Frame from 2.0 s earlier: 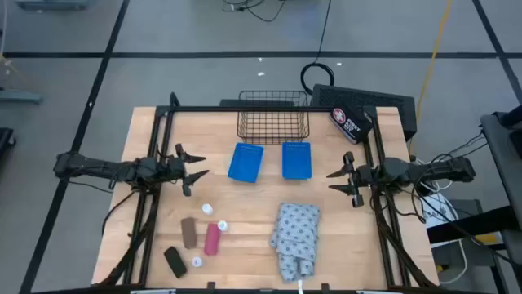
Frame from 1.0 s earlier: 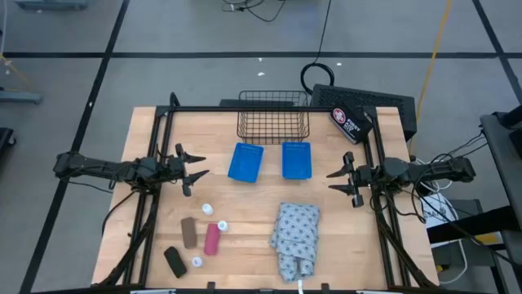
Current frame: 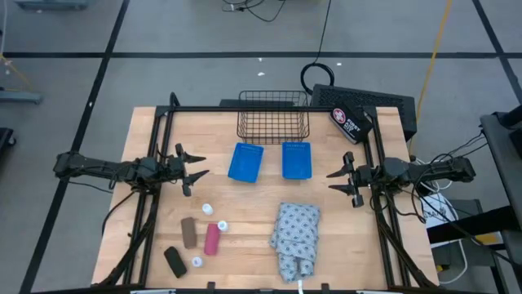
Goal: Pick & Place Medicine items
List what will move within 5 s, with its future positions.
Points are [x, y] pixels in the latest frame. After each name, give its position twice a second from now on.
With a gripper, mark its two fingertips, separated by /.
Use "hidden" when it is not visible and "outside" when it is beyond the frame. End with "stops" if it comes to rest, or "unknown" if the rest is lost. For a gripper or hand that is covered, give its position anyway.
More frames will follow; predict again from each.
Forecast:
robot's left gripper: [207, 159]/[210, 171] [207, 159]/[210, 171] [207, 159]/[210, 171] [207, 159]/[210, 171] [207, 159]/[210, 171] [207, 159]/[210, 171] [203, 154]/[203, 165] [206, 158]/[206, 169] [187, 193]/[193, 200] [180, 228]/[191, 230] [179, 232]/[194, 232]

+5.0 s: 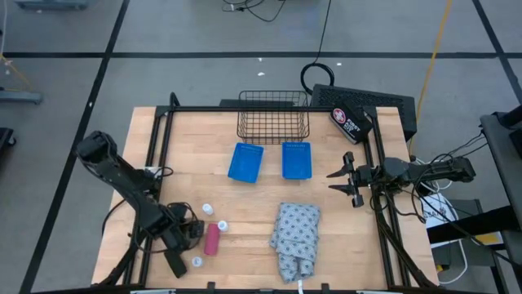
brown bandage roll: [188, 233] [188, 233] [189, 226] [201, 205] [225, 171] [231, 167] [237, 163] [242, 160] stops
robot's left gripper: [179, 232]/[194, 232] [183, 232]/[195, 233] [190, 232]/[192, 232] [207, 206]/[209, 206] [234, 168]/[236, 169] [239, 159]/[241, 160] [238, 162]/[242, 163] [241, 161]/[245, 162] [244, 162]/[248, 164] [251, 163]/[255, 165] [250, 160]/[258, 165]

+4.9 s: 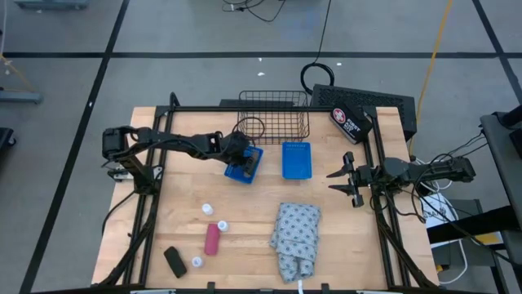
robot's left gripper: [250, 161]/[257, 165] [252, 158]/[258, 163] [209, 158]/[220, 163] [211, 165]/[223, 170] [217, 169]/[228, 174] [208, 178]/[219, 184] [181, 231]/[195, 229] [201, 232]/[213, 233] [207, 239]/[219, 242] [208, 241]/[215, 243] [219, 229]/[223, 231]

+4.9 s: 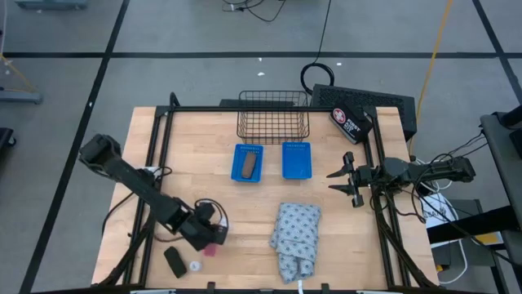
pink bandage roll: [212, 241] [228, 202] [237, 160] [238, 160] [240, 160] [239, 160] [239, 160] [239, 160] [238, 161] [238, 161] hidden
robot's left gripper: [217, 236]/[221, 237] [233, 195]/[237, 198] [240, 156]/[244, 157] [243, 157]/[248, 159] [241, 156]/[246, 158] [241, 156]/[246, 157] [240, 157]/[247, 159] [240, 157]/[250, 159] [237, 149]/[246, 152] [245, 156]/[254, 160] [244, 159]/[253, 162]

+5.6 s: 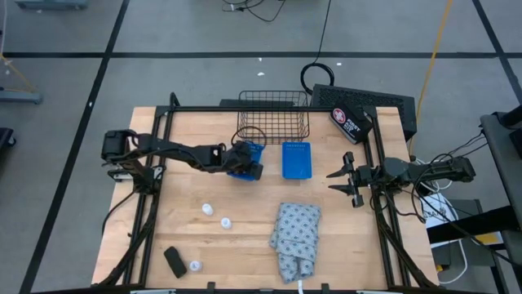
robot's left gripper: [254, 164]/[262, 167] [246, 155]/[255, 162] [244, 164]/[253, 170] [250, 161]/[259, 168] [251, 157]/[258, 166] [233, 155]/[236, 168] [228, 171]/[223, 186] [208, 146]/[209, 159] [206, 155]/[206, 167] [200, 157]/[199, 169] [203, 158]/[202, 170]

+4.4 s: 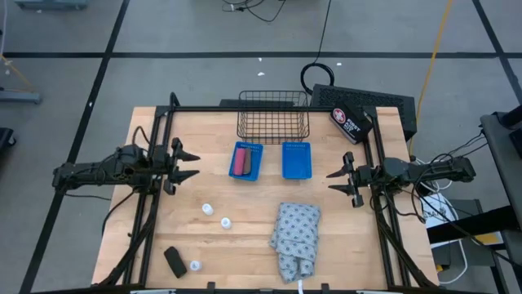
robot's right gripper: [327, 187]/[326, 180] [327, 187]/[326, 180] [327, 187]/[326, 180] [327, 187]/[326, 180] [327, 187]/[326, 180] [327, 187]/[326, 180] [328, 186]/[327, 179] [331, 173]/[330, 168] [329, 171]/[328, 166] [325, 182]/[324, 172] [318, 202]/[318, 192]

